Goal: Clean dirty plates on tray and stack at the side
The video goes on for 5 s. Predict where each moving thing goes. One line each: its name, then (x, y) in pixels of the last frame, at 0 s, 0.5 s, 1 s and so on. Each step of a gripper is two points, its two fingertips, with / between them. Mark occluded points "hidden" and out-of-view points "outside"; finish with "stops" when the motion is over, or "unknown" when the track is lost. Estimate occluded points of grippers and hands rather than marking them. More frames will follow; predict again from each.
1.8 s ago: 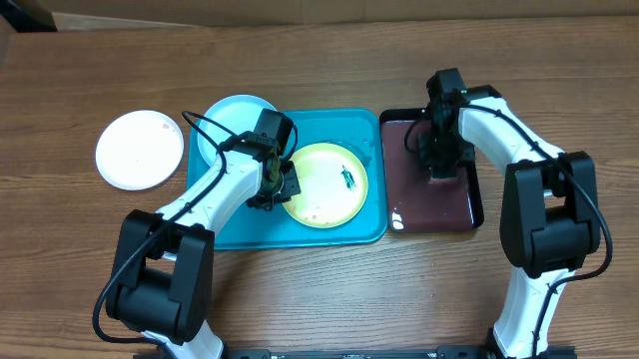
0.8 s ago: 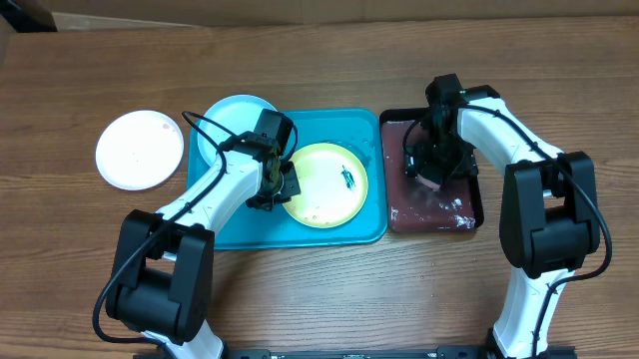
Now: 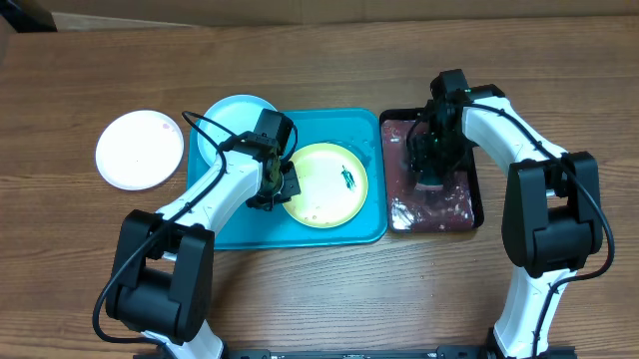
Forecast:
green and pink sponge: (430, 168) (430, 167) (430, 166) (431, 166) (431, 166) (431, 166) (430, 159) (429, 158) (433, 159) (427, 149) (406, 142)
robot's right gripper: (414, 171)/(443, 170) (415, 157)/(434, 156) (403, 150)/(445, 149) (417, 161)/(442, 160) (417, 169)/(441, 168) (427, 170)/(428, 170) (427, 160)/(427, 160) (427, 161)/(427, 161) (430, 170)/(431, 170) (429, 147)/(429, 147) (426, 158)/(427, 158)

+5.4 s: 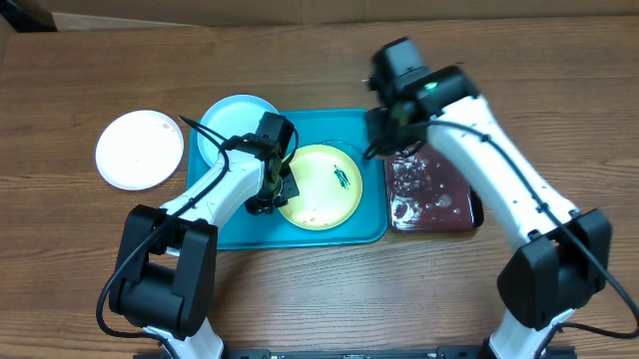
green and pink sponge: (387, 138) hidden hidden (339, 182) (333, 184) (337, 174) (344, 153) (326, 149) (323, 150) stops
robot's right gripper: (380, 140)/(381, 140) (349, 162)/(350, 161) (351, 163)/(352, 163) (350, 172)/(350, 172) (340, 181)/(340, 181) (322, 191)/(322, 191) (361, 147)/(361, 147) (330, 152)/(330, 152) (326, 152)/(326, 152) (324, 155)/(324, 155) (326, 158)/(326, 158)

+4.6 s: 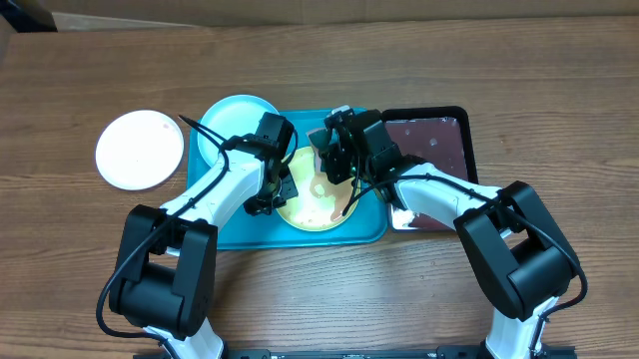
yellow plate: (318, 188) (318, 188) (318, 188) (318, 188) (318, 188) (318, 188) (318, 188) (317, 188) (308, 167) (318, 127) (376, 123)
green and pink sponge: (319, 151) (323, 156) (332, 160) (375, 143) (438, 160) (434, 165) stops
robot's left gripper: (274, 203)/(274, 203) (274, 203)/(274, 203) (274, 203)/(274, 203) (274, 203)/(274, 203) (271, 203)/(277, 201) (269, 204)/(279, 200) (268, 204)/(280, 200) (275, 202)/(275, 202) (265, 173)/(265, 173) (272, 131)/(272, 131) (332, 117)/(332, 117)
robot's right gripper: (324, 153)/(324, 153) (327, 161)/(327, 161) (337, 164)/(337, 163) (381, 149)/(381, 148) (440, 162)/(440, 162) (419, 160)/(450, 161) (462, 130)/(508, 140) (481, 130)/(527, 144) stops

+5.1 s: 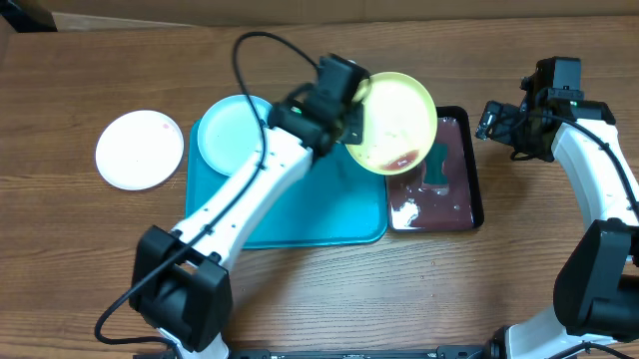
yellow plate: (390, 124) (408, 113) (404, 103) (410, 115) (382, 135) (229, 102) (143, 134) (142, 149) stops
light blue plate: (241, 136) (241, 136) (241, 136) (241, 136) (241, 136) (241, 136) (241, 136) (241, 136) (241, 136) (248, 143) (265, 162)
robot's left gripper: (342, 119)/(342, 119) (369, 118)/(369, 118) (371, 108)/(371, 108) (373, 109)/(373, 109) (333, 123)/(333, 123) (181, 128)/(181, 128) (107, 163)/(107, 163) (101, 179)/(121, 152) (180, 151)/(189, 143) (197, 165)/(208, 159) (222, 179)/(222, 179)

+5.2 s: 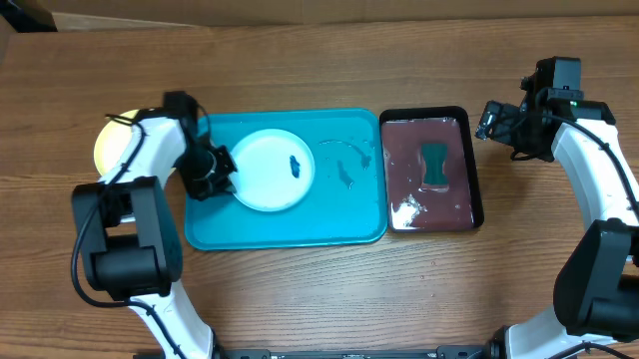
light blue plate: (272, 170) (304, 178) (303, 175) (303, 172) (305, 171) (310, 170) (303, 162) (303, 166) stops
green and pink sponge: (434, 166) (434, 166) (434, 166) (434, 166) (434, 166) (434, 166) (433, 167) (434, 164) (433, 149) (428, 134) (351, 127)
robot's left gripper: (235, 192)/(235, 192) (259, 193)/(266, 190) (261, 184)/(261, 184) (261, 184)/(261, 184) (261, 184)/(262, 184) (269, 179)/(269, 179) (263, 175)/(263, 175) (263, 179)/(263, 179) stops
robot's right gripper: (481, 130)/(527, 144) (481, 126)/(527, 140) (455, 133)/(480, 142) (423, 162)/(457, 163) (422, 167)/(451, 167) (431, 171)/(438, 171) (433, 172)/(433, 172) (434, 162)/(434, 162) (433, 174)/(433, 174) (428, 137)/(428, 137) (346, 131)/(346, 131)

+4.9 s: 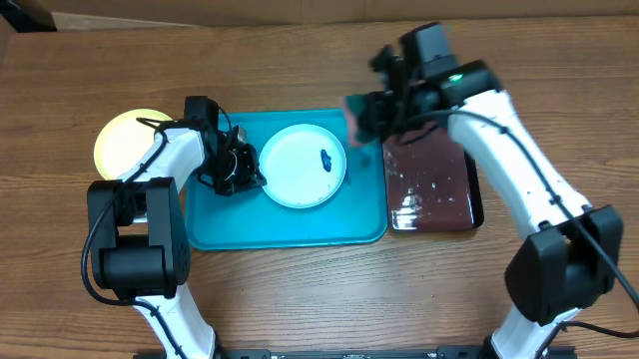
green and pink sponge: (358, 120) (319, 155) (327, 163) (323, 164) (311, 162) (309, 152) (387, 143) (350, 148) (298, 162) (285, 167) (286, 168)
robot's right gripper: (364, 125)/(364, 125) (327, 156)/(328, 156) (338, 157)/(338, 157) (329, 164)/(329, 163) (302, 182)/(302, 182) (319, 152)/(319, 152) (392, 145)/(392, 145) (348, 147)/(348, 147) (292, 168)/(293, 168) (293, 171)/(293, 171) (288, 177)/(288, 177)

